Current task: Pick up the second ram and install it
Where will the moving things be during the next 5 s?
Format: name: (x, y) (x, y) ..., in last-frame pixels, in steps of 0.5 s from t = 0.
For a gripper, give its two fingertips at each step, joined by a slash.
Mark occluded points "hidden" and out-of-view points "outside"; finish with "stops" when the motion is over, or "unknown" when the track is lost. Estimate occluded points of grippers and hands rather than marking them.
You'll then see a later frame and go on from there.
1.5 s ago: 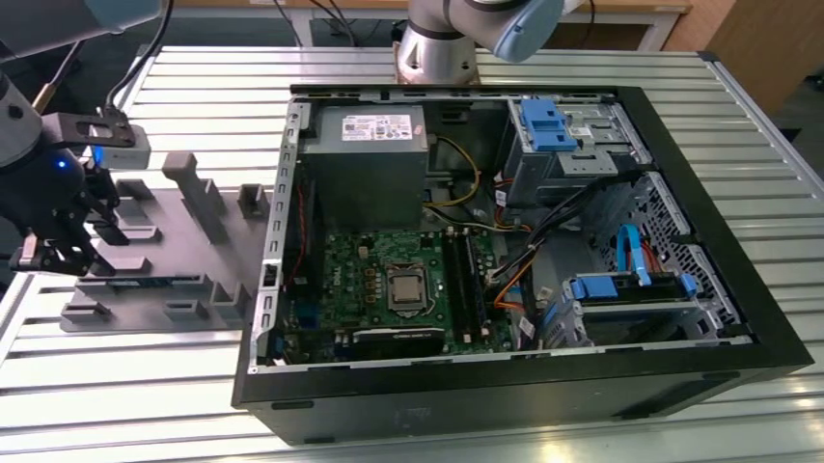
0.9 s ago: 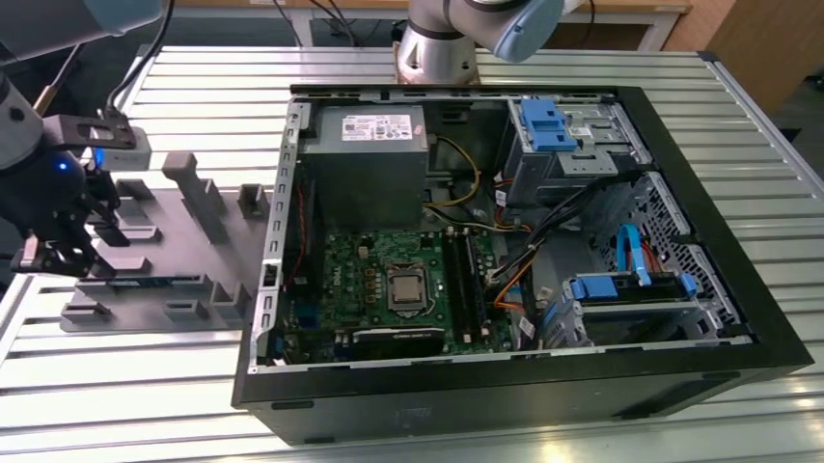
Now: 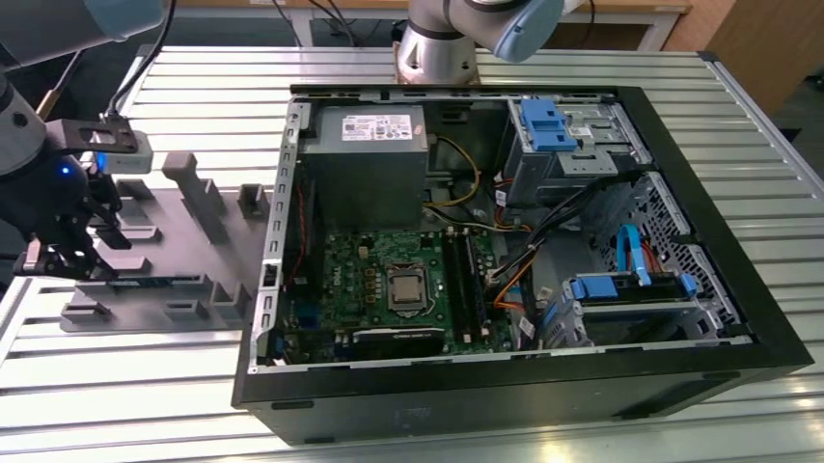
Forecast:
gripper: (124, 251)/(112, 279) (125, 252)/(113, 280) (126, 253)/(114, 281) (125, 257)/(116, 278) (126, 258)/(117, 279) (126, 260)/(117, 281) (127, 262)/(118, 284) (128, 264)/(119, 285) stops

